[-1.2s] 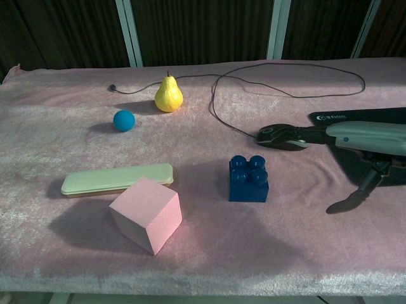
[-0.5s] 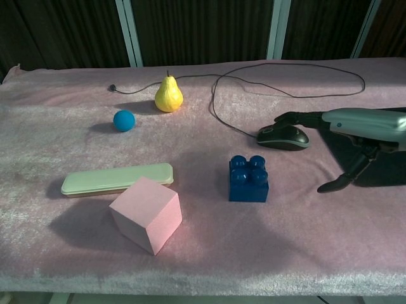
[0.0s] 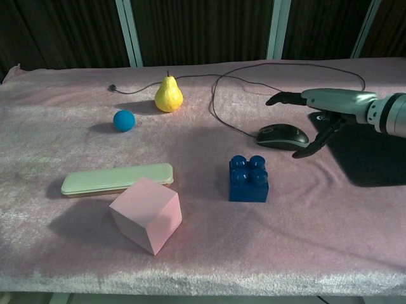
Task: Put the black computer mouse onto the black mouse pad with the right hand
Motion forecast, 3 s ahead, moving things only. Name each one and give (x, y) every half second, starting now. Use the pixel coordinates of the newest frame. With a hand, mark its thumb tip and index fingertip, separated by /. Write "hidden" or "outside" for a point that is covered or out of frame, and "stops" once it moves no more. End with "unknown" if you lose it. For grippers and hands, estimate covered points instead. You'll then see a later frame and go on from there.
black wired computer mouse: (283, 137) (283, 137) (285, 134) (302, 121) (350, 104) (376, 125) (375, 128)
five-fingered robot hand: (293, 156)/(266, 104) (276, 151)/(258, 105) (270, 147)/(262, 112) (287, 130)/(289, 108) (331, 113)/(335, 89) (358, 134)/(360, 113) (375, 129)/(358, 89)

